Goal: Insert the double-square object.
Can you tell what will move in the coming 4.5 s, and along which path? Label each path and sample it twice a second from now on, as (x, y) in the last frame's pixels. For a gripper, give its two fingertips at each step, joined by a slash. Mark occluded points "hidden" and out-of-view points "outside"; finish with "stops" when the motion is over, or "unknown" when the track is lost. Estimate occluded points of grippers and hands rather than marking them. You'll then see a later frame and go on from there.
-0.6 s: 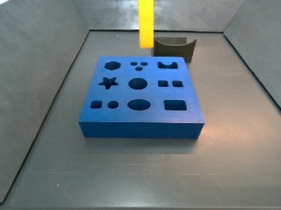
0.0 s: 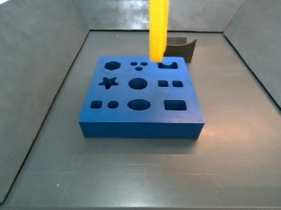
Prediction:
yellow double-square peg: (159, 14) (162, 18) (165, 21) (172, 26) (179, 34) (187, 38) (187, 41) (182, 46) (177, 53) (173, 61)
gripper: outside (173, 0)/outside (174, 8)/(157, 4) (179, 15)/(167, 9) (187, 20)/(178, 14) (190, 26)/(185, 19) (189, 30)/(186, 22) (185, 34)/(182, 26) (176, 42)/(174, 34) (173, 55)/(172, 46)

